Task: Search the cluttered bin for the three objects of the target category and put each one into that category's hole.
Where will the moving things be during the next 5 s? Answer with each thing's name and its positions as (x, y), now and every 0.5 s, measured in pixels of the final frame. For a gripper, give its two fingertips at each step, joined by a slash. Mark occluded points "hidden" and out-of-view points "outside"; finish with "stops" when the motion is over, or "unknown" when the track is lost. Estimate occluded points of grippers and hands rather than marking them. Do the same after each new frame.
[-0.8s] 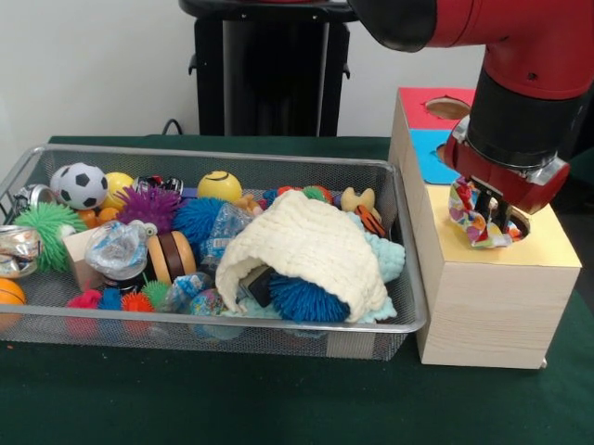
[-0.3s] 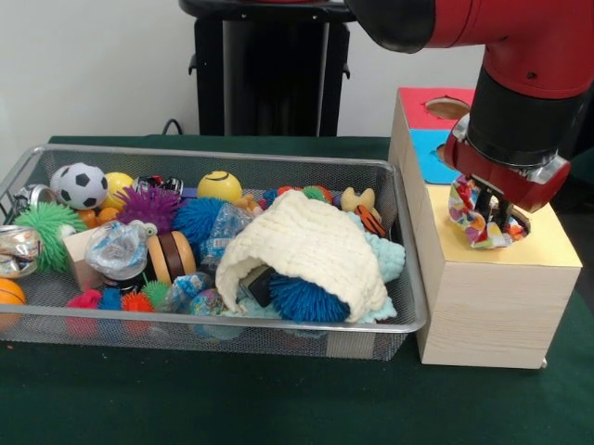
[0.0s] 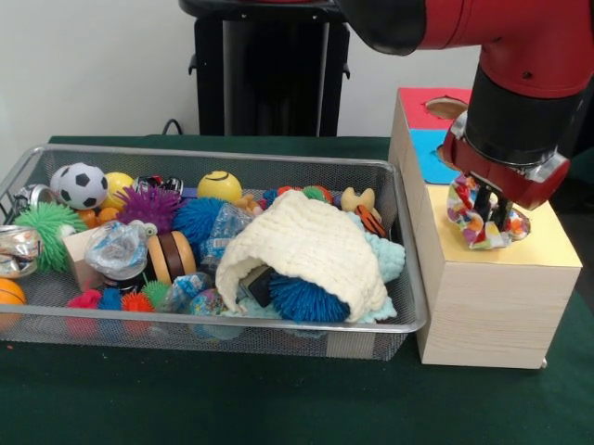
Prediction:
gripper: (477, 230)/(477, 230) (482, 222)/(468, 213) (474, 207)/(434, 184) (471, 197)/(442, 181) (478, 176)/(478, 176) (506, 162)/(506, 162) (481, 193)/(481, 193) (468, 226)/(468, 226) (467, 224)/(467, 224) (466, 232)/(466, 232) (470, 239)/(470, 239)

